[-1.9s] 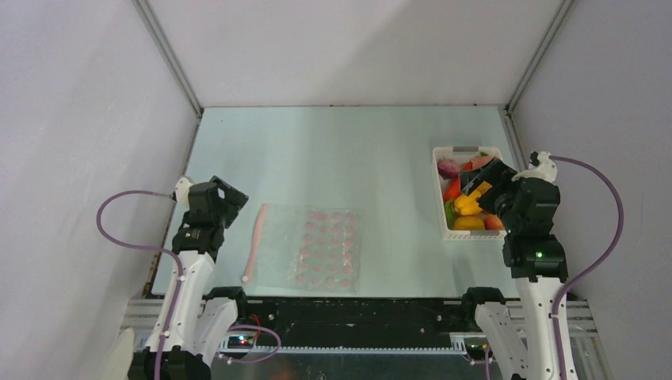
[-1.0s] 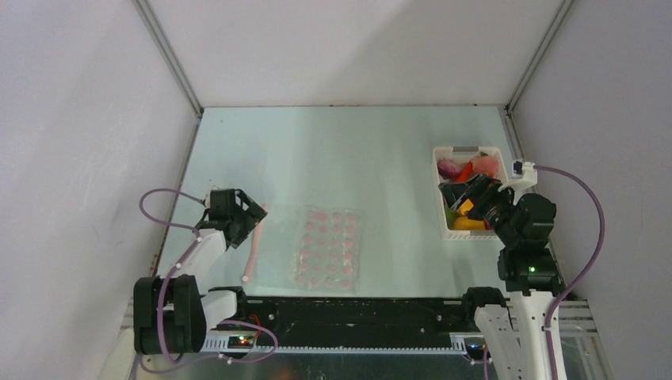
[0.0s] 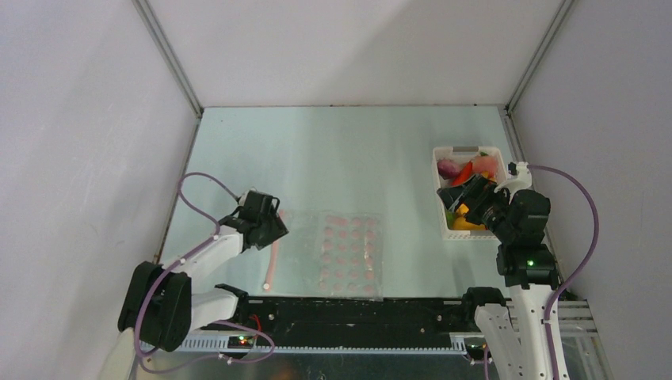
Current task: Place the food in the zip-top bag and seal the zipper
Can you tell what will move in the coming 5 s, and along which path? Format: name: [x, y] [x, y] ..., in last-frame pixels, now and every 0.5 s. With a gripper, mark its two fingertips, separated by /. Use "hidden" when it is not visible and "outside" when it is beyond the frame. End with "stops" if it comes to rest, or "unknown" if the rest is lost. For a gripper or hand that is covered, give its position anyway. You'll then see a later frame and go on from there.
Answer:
clear zip-top bag with pink dots: [324, 253] [337, 246] [337, 235] [335, 228] [336, 224] [341, 216] [344, 214] [345, 218] [345, 222] [343, 225] [339, 226]
left gripper: [288, 231]/[279, 237] [293, 229]/[288, 233] [292, 215]/[290, 219] [294, 205]/[292, 213] [299, 201]/[298, 211] [322, 189]/[299, 168] [325, 190]/[298, 160] [326, 196]/[302, 165] [326, 202]/[304, 171] [326, 208]/[311, 183] [319, 211]/[313, 204]
right gripper: [437, 191]/[450, 212] [436, 193]/[449, 213] [390, 224]/[409, 243] [338, 261]/[365, 279] [322, 262]/[348, 278] [333, 242]/[351, 257] [344, 232]/[356, 245] [344, 233]/[355, 245] [342, 234]/[354, 247] [339, 236]/[351, 249] [336, 240]/[349, 253]

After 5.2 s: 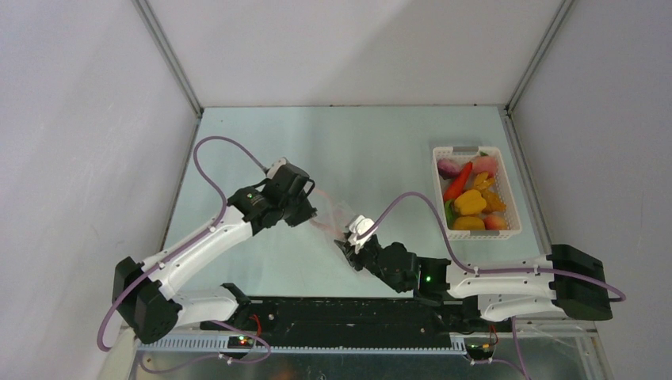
clear zip-top bag with pink dots: [338, 226] [286, 185] [309, 192] [331, 206] [330, 210] [340, 218] [344, 216] [347, 219] [354, 224] [361, 225] [365, 224]
left gripper: [316, 211]/[313, 213] [300, 173]/[296, 177] [341, 168]/[336, 170] [359, 190]/[354, 192] [358, 195]/[353, 196] [354, 202]/[349, 203] [344, 203]/[340, 204] [350, 208]/[345, 209] [362, 217]/[357, 218] [369, 222]/[365, 222] [374, 221]/[370, 222]
right gripper: [335, 241]/[349, 255] [339, 235]/[358, 262] [363, 209]/[379, 235] [373, 200]/[384, 219] [372, 199]/[381, 217] [379, 204]/[384, 215] [387, 204]/[391, 217] [385, 206]/[389, 221] [380, 206]/[383, 223] [383, 209]/[384, 225] [387, 208]/[388, 225]

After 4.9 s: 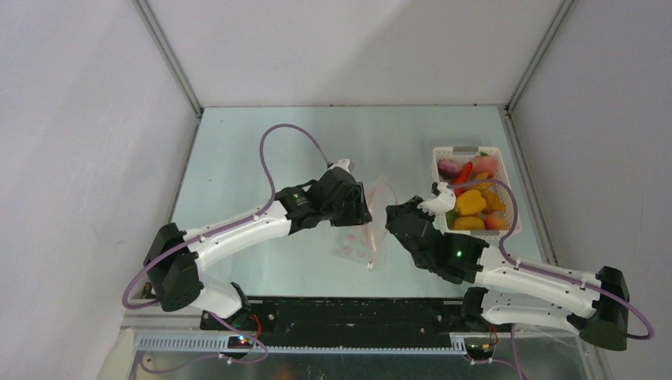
clear zip-top bag with pink dots: [364, 224] [367, 226] [366, 226] [363, 226] [363, 226] [365, 226] [369, 227] [375, 226] [375, 226] [379, 220] [372, 223]
left gripper: [372, 219]/[368, 222] [380, 225]/[378, 223] [376, 227]/[391, 206] [373, 232]/[387, 207] [379, 236]/[394, 196] [376, 243]/[392, 204] [373, 253]/[389, 216] [371, 264]/[393, 230] [379, 258]/[397, 225] [383, 251]/[399, 218] [376, 228]/[385, 196]
right gripper: [386, 208]/[387, 225] [388, 208]/[389, 225] [391, 210]/[391, 225] [390, 210]/[391, 225] [391, 210]/[391, 224] [393, 208]/[392, 223] [390, 209]/[392, 221] [394, 208]/[397, 221] [392, 209]/[396, 221] [396, 204]/[400, 216] [389, 208]/[394, 219]

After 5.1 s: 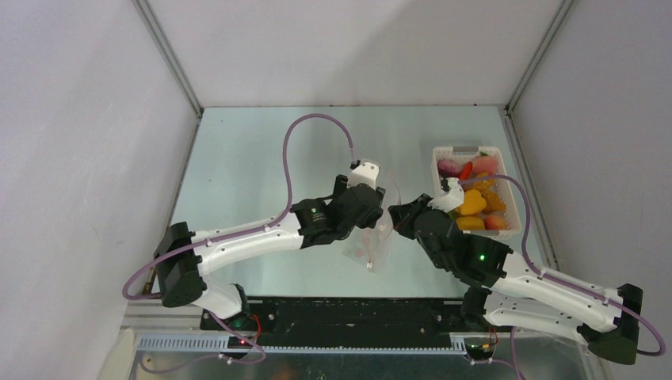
clear zip-top bag with pink dots: [372, 224] [358, 214] [348, 215] [341, 207] [340, 208] [339, 209] stops
yellow bell pepper: [469, 203] [469, 203] [469, 203] [469, 203] [469, 203] [470, 204] [472, 204] [466, 195] [453, 178] [382, 187] [370, 180]
left gripper: [375, 226]/[383, 193] [351, 222]/[365, 205] [346, 219]/[363, 203] [359, 201]/[379, 179] [359, 204]/[379, 180] [358, 206]/[378, 182] [358, 206]/[377, 182] [359, 206]/[376, 182] [360, 207]/[373, 182] [360, 210]/[365, 187] [355, 207]/[357, 192]
right gripper: [388, 209]/[394, 219] [399, 198]/[404, 214] [387, 192]/[393, 206] [389, 186]/[403, 208] [462, 191]/[473, 203] [463, 191]/[478, 209] [465, 191]/[479, 210] [459, 184]/[472, 205] [444, 170]/[456, 194] [372, 184]/[395, 206] [359, 178]/[375, 201]

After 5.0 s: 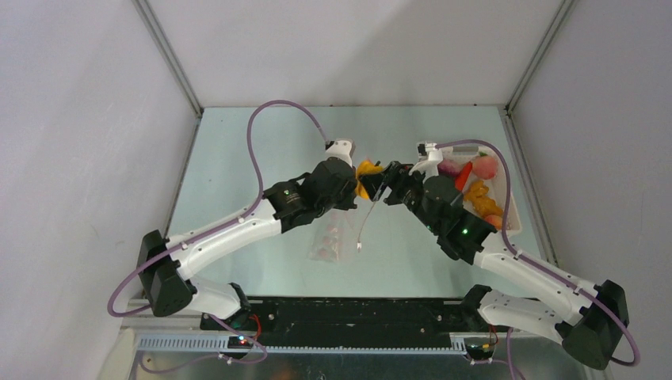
clear zip-top bag with pink dots: [341, 213] [341, 214] [343, 209] [349, 204] stops
yellow bell pepper: [370, 180] [369, 197] [359, 205] [346, 225] stops
orange carrot with green leaves: [456, 189] [456, 189] [456, 189] [456, 189] [456, 191] [456, 192] [457, 193] [462, 189] [476, 168] [412, 150] [375, 137]
right gripper: [359, 177]/[375, 200] [358, 194]/[370, 216] [360, 195]/[373, 217] [406, 169]/[414, 192] [459, 173]/[467, 188] [457, 181]/[466, 196] [453, 184]/[464, 197] [460, 181]/[470, 194] [472, 162]/[481, 178] [404, 148]/[415, 171] [365, 138]/[377, 164]

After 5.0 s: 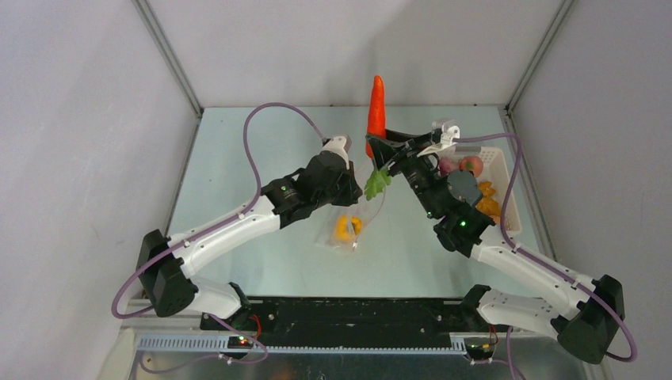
clear zip-top bag with pink dots: [349, 206] [347, 205] [346, 205] [345, 206] [345, 201] [338, 186] [341, 197] stops
yellow bell pepper: [349, 227] [347, 228] [346, 231] [340, 232] [338, 228] [330, 211] [334, 217] stops
orange carrot with green leaves: [376, 135] [364, 152] [356, 176] [353, 203] [350, 202] [341, 187] [349, 198] stops
left gripper: [356, 203]/[362, 192] [355, 203]/[360, 192] [348, 202]/[354, 193] [346, 200]/[353, 192] [341, 197]/[347, 186] [335, 185]/[341, 178] [342, 194]/[347, 189] stops
right gripper: [366, 136]/[378, 163] [356, 155]/[369, 180] [351, 181]/[363, 205] [373, 177]/[363, 212] [414, 162]/[410, 186] [459, 187]/[472, 200] [459, 193]/[478, 211] [460, 185]/[482, 207] [463, 176]/[479, 193] [464, 169]/[476, 183] [462, 158]/[474, 174]

